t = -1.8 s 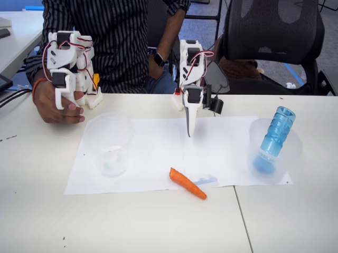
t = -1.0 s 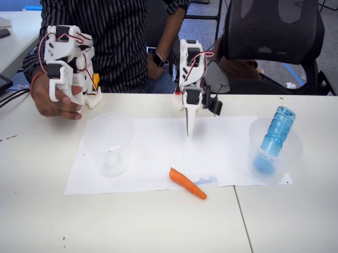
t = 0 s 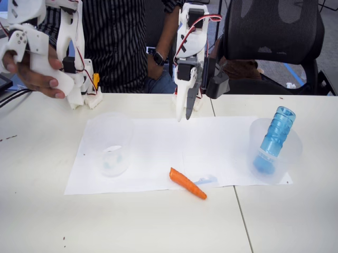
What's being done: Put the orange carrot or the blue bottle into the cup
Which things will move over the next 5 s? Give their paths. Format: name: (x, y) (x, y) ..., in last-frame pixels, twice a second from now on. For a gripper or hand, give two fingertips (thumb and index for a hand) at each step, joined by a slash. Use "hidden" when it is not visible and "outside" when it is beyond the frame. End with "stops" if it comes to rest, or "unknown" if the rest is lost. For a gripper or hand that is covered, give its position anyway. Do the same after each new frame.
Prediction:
robot gripper: (179, 121)/(187, 119) (177, 140)/(186, 130) (176, 158)/(184, 145) (176, 174)/(183, 158) (175, 182)/(182, 164) (169, 182)/(176, 167) (168, 185)/(176, 168) (170, 185)/(177, 170) (172, 185)/(178, 171) stops
hand on the left: (60, 65)/(14, 70) (44, 89)/(17, 91) (43, 107)/(17, 111) (40, 123)/(15, 129) (39, 132)/(15, 140) (32, 136)/(7, 143) (35, 138)/(10, 146) (36, 140)/(14, 149) (35, 141)/(17, 152) (35, 143)/(20, 154) (32, 141)/(18, 151)

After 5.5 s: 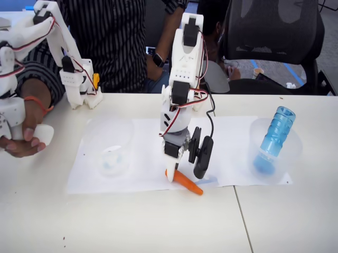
orange carrot: (183, 180) (182, 183) (181, 186) (181, 186) (181, 186) (181, 186) (181, 186) (181, 186) (181, 184) (181, 176) (181, 167)
robot gripper: (171, 181)/(176, 170) (171, 172)/(176, 164) (170, 166)/(175, 159) (167, 174)/(175, 160) (164, 184)/(174, 166) (163, 199)/(173, 176) (163, 203)/(173, 179) (165, 198)/(173, 179) (168, 189)/(174, 177) (168, 180)/(174, 169) (168, 171)/(174, 160)
hand on the left: (28, 139)/(15, 147) (26, 121)/(9, 127) (25, 107)/(3, 111) (26, 116)/(1, 119) (24, 134)/(1, 139) (22, 144)/(1, 151) (23, 149)/(1, 155) (24, 150)/(4, 157) (22, 143)/(9, 153) (17, 117)/(13, 128) (12, 91)/(16, 103)

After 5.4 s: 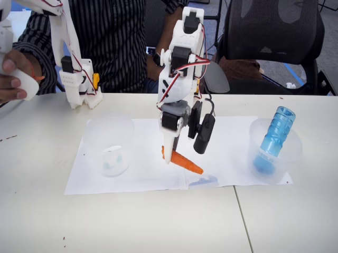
orange carrot: (181, 160) (161, 110) (141, 91) (121, 97) (112, 114) (110, 121) (109, 138) (109, 151) stops
robot gripper: (167, 163)/(174, 153) (145, 109)/(155, 103) (126, 88)/(137, 85) (108, 94)/(119, 91) (99, 111)/(110, 106) (98, 117)/(109, 112) (92, 116)/(108, 114) (88, 114)/(107, 113) (98, 100)/(109, 101) (128, 70)/(133, 73) (167, 52)/(170, 56)
hand on the left: (7, 71)/(19, 83) (3, 47)/(7, 60) outside outside outside outside outside outside outside outside (43, 16)/(40, 25)

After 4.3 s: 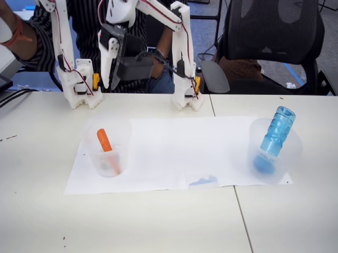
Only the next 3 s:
robot gripper: (106, 88)/(112, 90) (161, 43)/(164, 47) (173, 73)/(174, 76) (175, 113)/(175, 115) (185, 133)/(185, 134) (190, 137)/(188, 138) (190, 137)/(189, 138)
hand on the left: outside (41, 2)/(40, 18) (48, 42)/(41, 38) (60, 83)/(53, 79) (74, 100)/(70, 101) (78, 104)/(74, 107) (83, 103)/(74, 109)
hand on the right: (148, 69)/(151, 79) (148, 68)/(151, 78) (147, 67)/(150, 77) (146, 66)/(149, 76) (143, 67)/(145, 77) (130, 71)/(132, 82) outside

